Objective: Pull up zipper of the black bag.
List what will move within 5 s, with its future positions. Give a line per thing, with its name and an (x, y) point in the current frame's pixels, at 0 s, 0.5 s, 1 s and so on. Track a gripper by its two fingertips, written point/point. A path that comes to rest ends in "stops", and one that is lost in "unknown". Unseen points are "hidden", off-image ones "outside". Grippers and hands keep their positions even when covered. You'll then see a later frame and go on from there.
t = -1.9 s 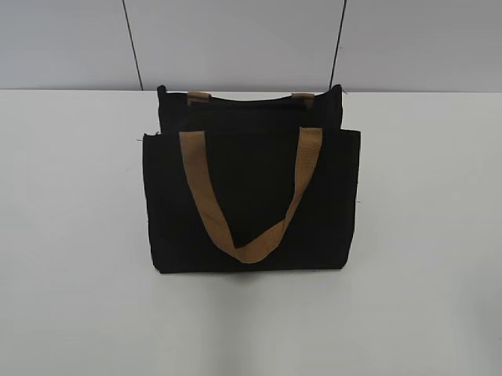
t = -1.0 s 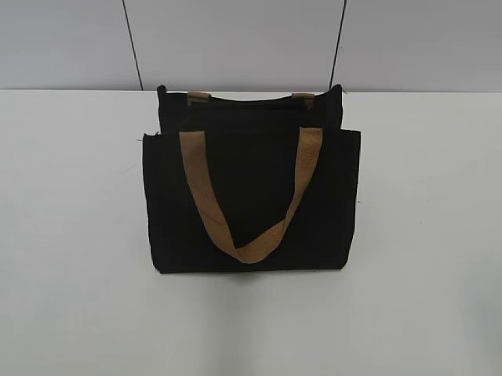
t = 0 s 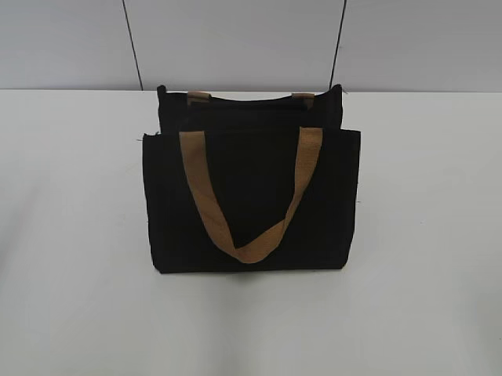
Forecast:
metal zipper pull with ring: hidden hidden hidden hidden hidden (143, 138) (142, 125) (141, 112) (140, 110) (140, 107) (140, 99)
robot's left gripper: outside (32, 149)/(55, 158) (130, 190)/(138, 201) (169, 193)/(174, 203) (192, 193)/(192, 194) (147, 160)/(148, 161) (113, 105)/(114, 106) (105, 92)/(106, 93) (106, 87)/(107, 88) (111, 74)/(112, 76) (108, 57)/(109, 58)
robot's right gripper: outside outside outside outside outside outside outside outside outside outside (225, 94)/(277, 92)

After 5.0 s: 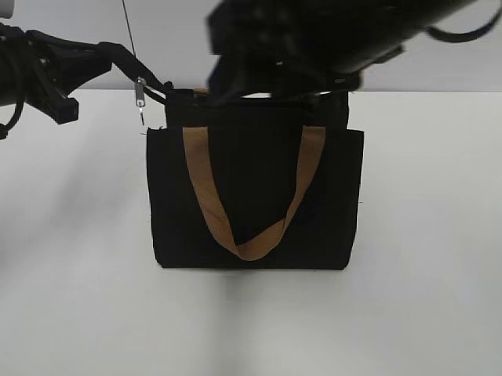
black bag with brown handles: (255, 181) (255, 181) (255, 181) (255, 181) (255, 181) (255, 181) (255, 181) (255, 181) (255, 181) (251, 182) (244, 183)
metal zipper pull with ring: (140, 99) (140, 99) (140, 99) (143, 99) (135, 97) (145, 109) (151, 110) (149, 104) (149, 103) (144, 86) (151, 90)
robot's left gripper: (108, 57)/(109, 58) (108, 56)/(109, 57) (108, 54)/(110, 55) (108, 54)/(110, 55) (109, 69)/(110, 70) (110, 95)/(111, 96) (106, 70)/(107, 71) (108, 67)/(109, 68) (105, 75)/(107, 75) (101, 116)/(102, 117) (92, 118)/(93, 119)
robot's right gripper: (225, 94)/(277, 92) (118, 98)/(154, 100) (112, 114)/(144, 118) (144, 115)/(162, 117) (142, 108)/(142, 108) (155, 107)/(155, 107) (132, 111)/(159, 111) (137, 125)/(150, 125) (145, 116)/(145, 116) (152, 106)/(153, 106) (155, 92)/(155, 92)

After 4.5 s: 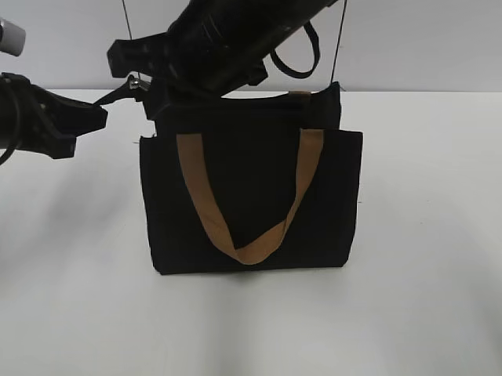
black bag with brown handles: (251, 182) (243, 183) (236, 185) (225, 187) (216, 192) (209, 193) (201, 193) (194, 193) (190, 194) stops
metal zipper pull with ring: (144, 85) (152, 90) (160, 95) (158, 97) (158, 108) (182, 118) (216, 122) (249, 125) (253, 128) stops
robot's left gripper: (100, 117)/(101, 117) (92, 118)/(93, 119) (86, 113)/(87, 114) (58, 66)/(59, 67) (38, 43)/(40, 44) (38, 41)/(39, 42) (30, 38)/(32, 39) (11, 37)/(13, 38) (18, 52)/(21, 53) outside/(33, 86) (8, 156)/(51, 165)
robot's right gripper: (152, 107)/(152, 107) (157, 91)/(157, 91) (177, 109)/(177, 109) (168, 112)/(169, 112) (177, 130)/(177, 130) (183, 153)/(183, 153) (205, 162)/(205, 162) (268, 152)/(268, 151) (299, 133)/(299, 133) (285, 123)/(323, 106) (346, 73)/(389, 46)

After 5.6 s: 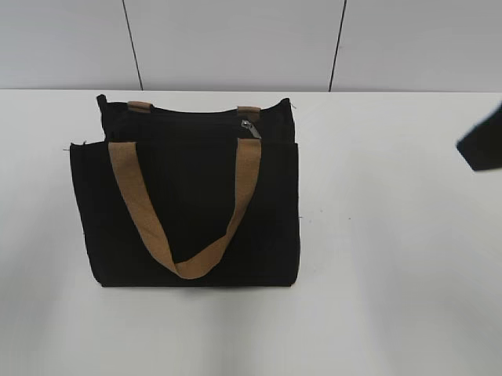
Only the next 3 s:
robot's right gripper: (474, 160)/outside outside stops

